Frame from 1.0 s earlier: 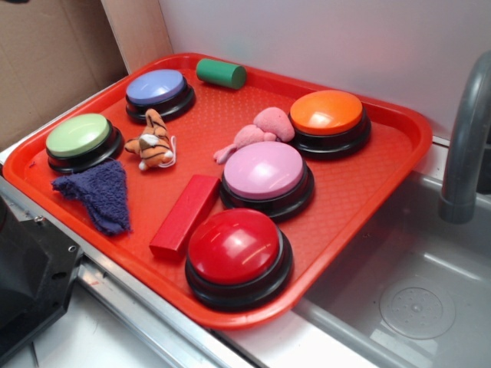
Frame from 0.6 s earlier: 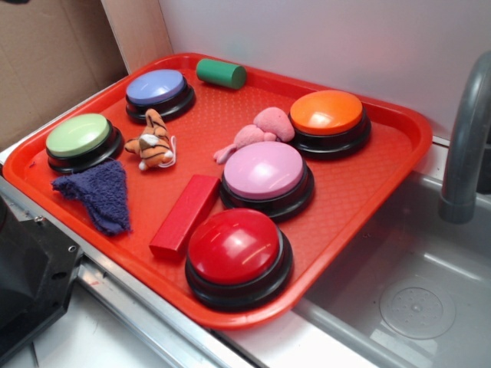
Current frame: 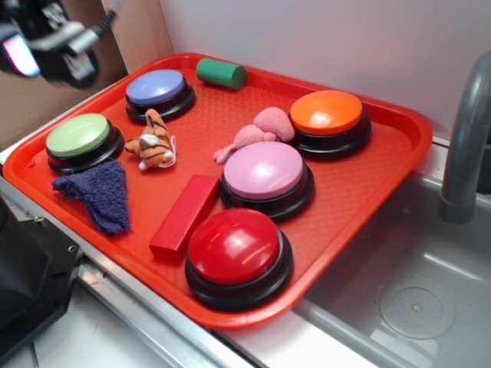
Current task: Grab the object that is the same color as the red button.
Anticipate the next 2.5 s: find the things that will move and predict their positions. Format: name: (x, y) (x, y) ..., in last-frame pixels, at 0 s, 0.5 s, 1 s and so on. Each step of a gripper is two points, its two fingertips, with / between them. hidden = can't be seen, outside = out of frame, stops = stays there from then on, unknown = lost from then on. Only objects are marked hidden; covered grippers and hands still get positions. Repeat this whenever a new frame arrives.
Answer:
red rectangular block: (185, 216) (185, 216) (185, 216) (183, 217) (172, 215) (144, 212)
robot's right gripper: (42, 78)/(86, 84) (105, 152)/(159, 155) (146, 184)/(197, 187) (171, 211)/(220, 215) (182, 215)/(227, 220) (151, 204)/(188, 207)

